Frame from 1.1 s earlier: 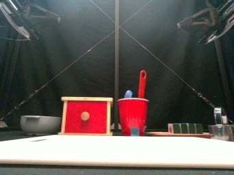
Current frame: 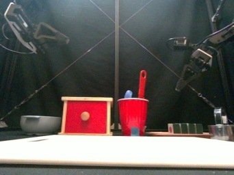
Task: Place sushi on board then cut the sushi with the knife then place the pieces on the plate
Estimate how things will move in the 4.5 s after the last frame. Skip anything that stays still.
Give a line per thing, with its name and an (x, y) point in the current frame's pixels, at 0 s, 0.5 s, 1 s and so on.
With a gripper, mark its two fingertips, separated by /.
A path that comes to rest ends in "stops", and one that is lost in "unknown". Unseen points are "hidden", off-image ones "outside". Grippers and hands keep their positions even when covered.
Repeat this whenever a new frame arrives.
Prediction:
green toy sushi roll: (185, 128) (185, 128) (185, 128) (185, 128) (185, 128) (185, 127) (185, 115) (185, 100) (188, 98) (182, 100)
robot's left gripper: (61, 40)/(61, 40) (60, 43)/(60, 43) (59, 46)/(59, 45) (59, 46)/(59, 46) (59, 47)/(59, 47) (58, 48)/(58, 48) (58, 48)/(58, 48) (58, 48)/(58, 48) (58, 48)/(58, 48) (57, 51)/(57, 51)
robot's right gripper: (175, 85)/(175, 87) (179, 99)/(174, 98) (182, 115)/(176, 114) (185, 124)/(178, 123) (184, 131)/(177, 130) (184, 131)/(179, 130) (177, 108)/(176, 112) (179, 95)/(182, 103) (180, 89)/(187, 100) (172, 89)/(184, 99)

